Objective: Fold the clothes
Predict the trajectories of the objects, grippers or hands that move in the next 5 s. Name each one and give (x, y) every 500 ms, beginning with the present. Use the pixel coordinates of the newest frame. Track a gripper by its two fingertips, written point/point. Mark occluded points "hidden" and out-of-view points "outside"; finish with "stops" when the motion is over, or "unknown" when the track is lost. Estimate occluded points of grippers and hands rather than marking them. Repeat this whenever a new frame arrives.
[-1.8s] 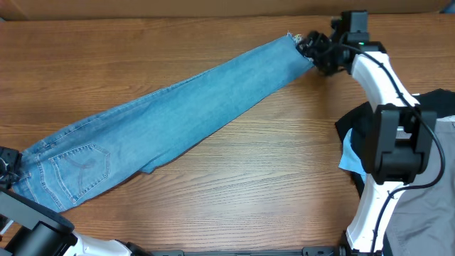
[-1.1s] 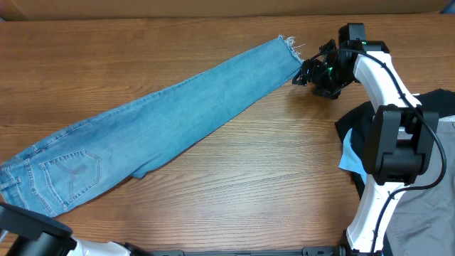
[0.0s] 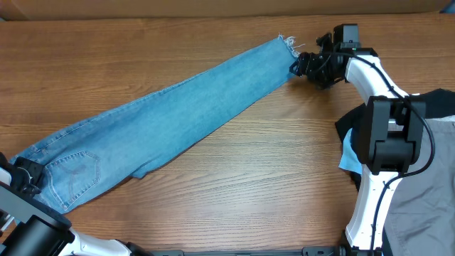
blue jeans: (146, 132) (146, 132) (156, 135) (168, 137) (172, 137) (172, 137) (172, 137) (172, 137) (172, 137) (175, 136) (186, 136)
robot's left gripper: (37, 184)/(40, 179) (37, 183)/(40, 178) (39, 181)/(41, 176) (53, 165)/(56, 158) (45, 129)/(52, 122) (53, 133)/(57, 130) (74, 148)/(77, 146) (77, 150)/(80, 147) stops
robot's right gripper: (291, 69)/(308, 77) (291, 66)/(299, 70) (308, 84)/(308, 84) (341, 87)/(354, 97) (292, 86)/(306, 92) (219, 137)/(234, 139) (178, 184)/(190, 183) (167, 180)/(183, 183) (164, 169)/(176, 171) (172, 166)/(172, 166) (192, 170)/(194, 170)

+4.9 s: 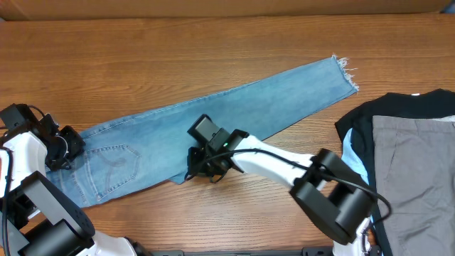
blue jeans: (186, 136) (187, 135) (189, 136) (194, 139) (200, 142) (203, 144) (204, 145) stops
robot's left gripper: (79, 151)/(81, 149) (79, 150)/(83, 147) (79, 150)/(83, 146) (80, 149)/(83, 146) (83, 147)/(86, 145) (107, 143)/(108, 142) (111, 155)/(111, 155) (107, 157)/(107, 157) (102, 127)/(104, 126) (133, 130)/(137, 128) (153, 150)/(154, 150)
robot's right gripper: (192, 173)/(192, 173) (185, 184)/(194, 185) (171, 179)/(183, 183) (186, 184)/(186, 184) (203, 189)/(203, 189) (203, 189)/(203, 189) (210, 196)/(211, 196) (210, 197)/(224, 199) (210, 170)/(212, 170) (230, 188)/(230, 188) (218, 164)/(218, 164)

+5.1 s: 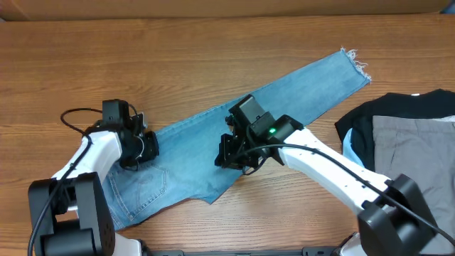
blue jeans: (205, 147) (205, 147) (205, 147) (206, 147) (206, 146) (207, 144) (205, 142) (202, 133) (197, 123) (188, 126) (179, 128)
robot's left gripper: (154, 153)/(154, 153) (153, 152)/(153, 152) (151, 153)/(152, 152) (151, 153)/(152, 153) (143, 139)/(143, 139) (125, 136)/(133, 133) (146, 194)/(146, 194) (130, 169)/(131, 168) (94, 138)/(94, 138) (84, 176)/(84, 175) (56, 181)/(56, 181)
robot's right gripper: (216, 165)/(216, 165) (209, 196)/(209, 196) (209, 175)/(209, 175) (217, 182)/(218, 182) (240, 149)/(241, 149) (257, 101)/(273, 103) (263, 105)/(280, 108) (262, 104)/(279, 106) (266, 102)/(284, 104) (267, 103)/(286, 105) (288, 93)/(307, 99)

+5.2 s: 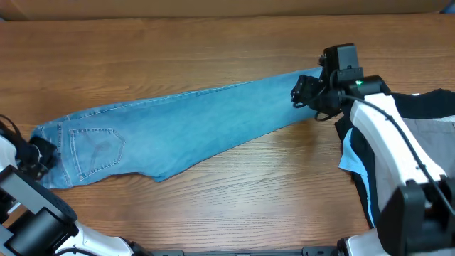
robot's left gripper: (55, 161)/(56, 160) (67, 125)/(72, 121) (96, 120)/(103, 117) (101, 121)/(108, 118) (105, 121)/(106, 120) stops
robot's right gripper: (295, 92)/(318, 101) (345, 82)/(368, 95) (342, 79)/(364, 90) (328, 90)/(345, 100) (329, 95)/(331, 97) (333, 90)/(335, 91) (336, 85)/(338, 86) (339, 87)/(340, 87) (346, 75)/(369, 88) (345, 88)/(359, 97) (337, 95)/(345, 100)

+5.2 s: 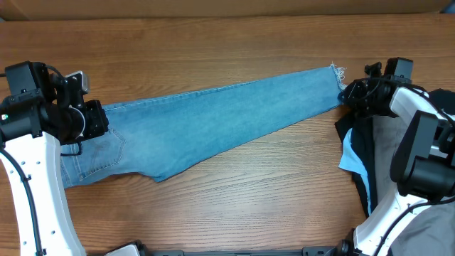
blue jeans: (176, 129) (204, 127) (252, 116) (223, 120) (216, 122) (212, 124) stops
robot's left gripper: (104, 122)/(107, 121) (104, 124)/(108, 122) (60, 124)/(67, 119) (49, 126)/(57, 121) (49, 126)/(57, 121) (49, 126)/(57, 121) (50, 127)/(58, 121) (51, 128)/(59, 122) (50, 129)/(61, 121) (109, 121)/(109, 121) (165, 138)/(165, 138)
robot's right gripper: (339, 97)/(341, 98) (373, 87)/(373, 87) (379, 35)/(379, 35) (248, 45)/(248, 45) (190, 85)/(190, 85) (166, 111)/(166, 111) (145, 119)/(146, 119) (149, 110)/(149, 110) (150, 122)/(173, 109) (246, 100)/(256, 101) (262, 142)/(267, 143)

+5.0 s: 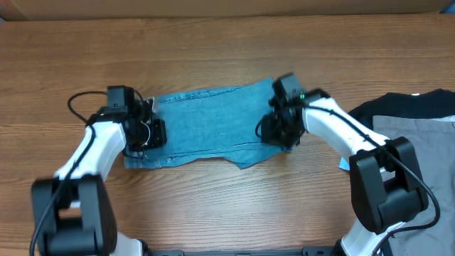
blue jeans: (208, 124) (200, 127) (193, 128) (193, 128) (193, 128) (193, 128) (193, 128) (193, 128) (177, 132) (160, 132) (169, 134)
robot's left gripper: (165, 138)/(165, 138) (152, 146)/(152, 146) (145, 138)/(146, 137) (145, 140)/(147, 139) (122, 127)/(132, 122) (101, 141)/(123, 129) (110, 151)/(128, 139) (122, 139)/(122, 138) (109, 139)/(110, 139) (95, 107)/(96, 107) (155, 105)/(156, 105)
robot's right gripper: (262, 142)/(267, 143) (286, 155)/(290, 158) (234, 153)/(249, 153) (243, 172)/(248, 174) (242, 137)/(255, 138) (238, 138)/(251, 141) (238, 140)/(251, 143) (238, 140)/(251, 144) (239, 147)/(250, 149) (237, 130)/(247, 132) (269, 120)/(280, 125)

